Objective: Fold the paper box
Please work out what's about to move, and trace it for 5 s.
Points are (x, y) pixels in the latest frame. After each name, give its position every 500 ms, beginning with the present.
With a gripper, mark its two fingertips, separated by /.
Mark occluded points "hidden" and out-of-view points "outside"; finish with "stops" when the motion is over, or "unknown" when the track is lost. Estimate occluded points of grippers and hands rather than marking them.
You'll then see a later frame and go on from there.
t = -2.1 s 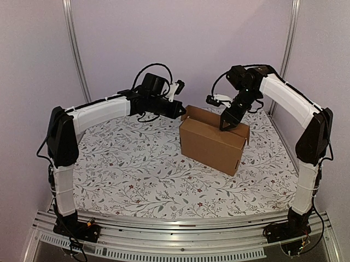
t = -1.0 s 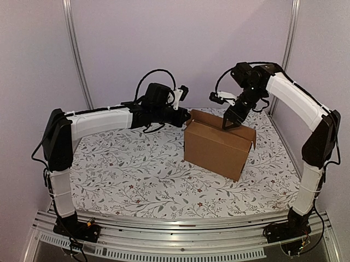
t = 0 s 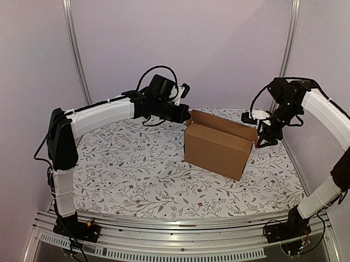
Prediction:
brown cardboard box: (218, 145) (219, 145) (220, 145) (220, 146) (221, 147) (222, 147) (222, 148) (222, 150) (222, 152) (222, 153) (221, 154)
robot's left gripper: (190, 118)/(190, 118) (191, 118)/(191, 118) (191, 118)/(191, 118) (192, 118)/(192, 118) (194, 120)/(194, 120) (194, 121)/(194, 121) (195, 121)/(195, 121) (197, 122)/(197, 122) (196, 123)/(197, 123) (189, 129)/(194, 131) (177, 132)/(184, 134)
robot's right gripper: (258, 146)/(258, 135) (259, 146)/(260, 133) (268, 140)/(269, 127) (259, 139)/(259, 128) (258, 142)/(257, 132) (260, 144)/(259, 134) (260, 147)/(259, 136) (261, 152)/(260, 141) (262, 152)/(261, 142) (261, 155)/(259, 144) (261, 156)/(259, 145)

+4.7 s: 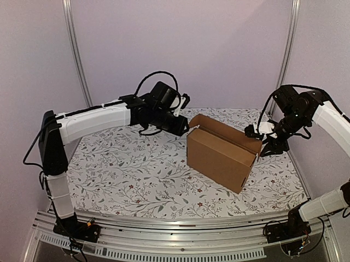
brown cardboard box: (221, 154) (221, 154) (221, 154) (222, 154) (223, 154) (223, 154) (225, 153) (228, 157) (230, 162) (232, 166) (229, 169)
robot's left gripper: (182, 128)/(189, 130) (182, 143)/(188, 144) (191, 142)/(196, 142) (194, 143)/(198, 144) (199, 145)/(203, 145) (200, 144)/(205, 144) (207, 148)/(211, 148) (213, 149)/(217, 150) (215, 163)/(219, 164) (224, 163)/(228, 164) (198, 203)/(202, 206)
robot's right gripper: (261, 155)/(259, 145) (260, 156)/(258, 145) (258, 161)/(255, 149) (258, 162)/(255, 149) (259, 163)/(255, 148) (260, 142)/(259, 135) (237, 147)/(236, 141) (235, 147)/(234, 142) (232, 149)/(230, 144) (227, 151)/(225, 146) (232, 149)/(231, 144)

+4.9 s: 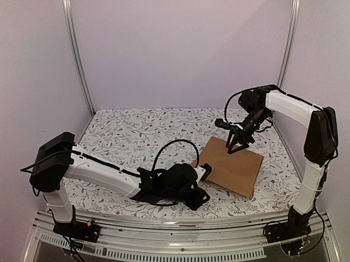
brown cardboard box: (229, 169) (228, 169) (228, 168) (236, 155) (243, 139) (233, 149) (223, 159) (217, 165) (217, 166) (217, 166) (237, 149)
robot's left gripper: (206, 196)/(210, 198) (190, 186)/(199, 190) (176, 174)/(194, 180) (179, 174)/(195, 181) (192, 173)/(207, 179) (219, 155)/(231, 159) (196, 177)/(208, 183) (179, 178)/(192, 180) (181, 178)/(195, 179) (182, 177)/(195, 175) (189, 175)/(202, 174)
robot's right gripper: (230, 152)/(228, 147) (237, 144)/(239, 140) (238, 147)/(240, 145) (245, 144)/(246, 144) (258, 146)/(260, 146) (248, 145)/(250, 145) (243, 149)/(245, 149) (240, 138)/(242, 139) (235, 148)/(237, 149) (236, 149)/(237, 149) (246, 152)/(247, 152)

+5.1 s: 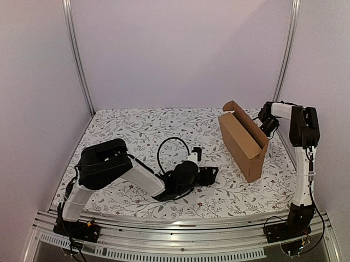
brown cardboard box: (244, 143) (232, 147) (220, 155) (217, 157) (218, 157) (219, 157) (216, 158) (212, 160) (210, 163) (210, 163) (213, 164)
robot's left gripper: (205, 168)/(216, 168) (217, 159)/(228, 161) (201, 167)/(214, 170) (191, 162)/(205, 168) (178, 125)/(191, 134) (188, 152)/(192, 156) (193, 142)/(198, 145) (182, 152)/(188, 157) (171, 131)/(184, 142) (169, 105)/(181, 113) (176, 121)/(185, 129)
robot's right gripper: (245, 152)/(247, 152) (226, 157)/(227, 158) (213, 167)/(215, 166) (223, 151)/(226, 150) (240, 137)/(242, 134) (214, 139)/(216, 139) (204, 143)/(206, 143) (206, 143)/(208, 142) (221, 135)/(223, 133) (249, 141)/(246, 130) (254, 151)/(247, 134)

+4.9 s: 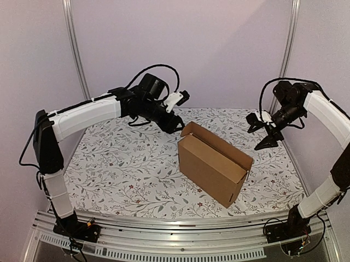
robot's left gripper: (176, 120)/(185, 129) (176, 119)/(184, 129) (185, 130)/(188, 135) (191, 124)/(193, 126) (186, 134)/(187, 135) (187, 136)/(187, 136) (187, 137)/(187, 137) stops
robot's right gripper: (255, 149)/(249, 133) (251, 160)/(244, 145) (252, 165)/(245, 149) (253, 167)/(246, 151) (254, 171)/(246, 154) (253, 174)/(246, 158) (252, 176)/(246, 161) (252, 179)/(247, 167) (249, 177)/(247, 169) stops

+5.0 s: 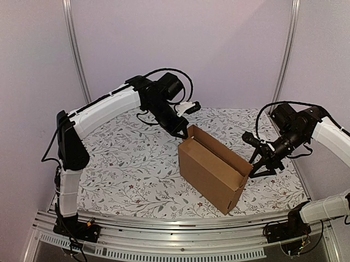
robot's left gripper: (187, 139)/(187, 139) (187, 140)/(187, 140) (189, 139)/(189, 139) (187, 141)/(187, 141) (188, 141)/(188, 141) (189, 141)/(189, 141) (190, 141)/(190, 141) (190, 141)/(190, 141) (193, 142)/(193, 142) stops
robot's right gripper: (250, 176)/(248, 168) (250, 177)/(248, 168) (251, 177)/(249, 169) (251, 176)/(249, 167) (252, 177)/(250, 168) (252, 178)/(249, 168) (252, 178)/(248, 167) (256, 168)/(252, 154) (260, 144)/(255, 125) (248, 174)/(238, 158) (251, 155)/(244, 136)

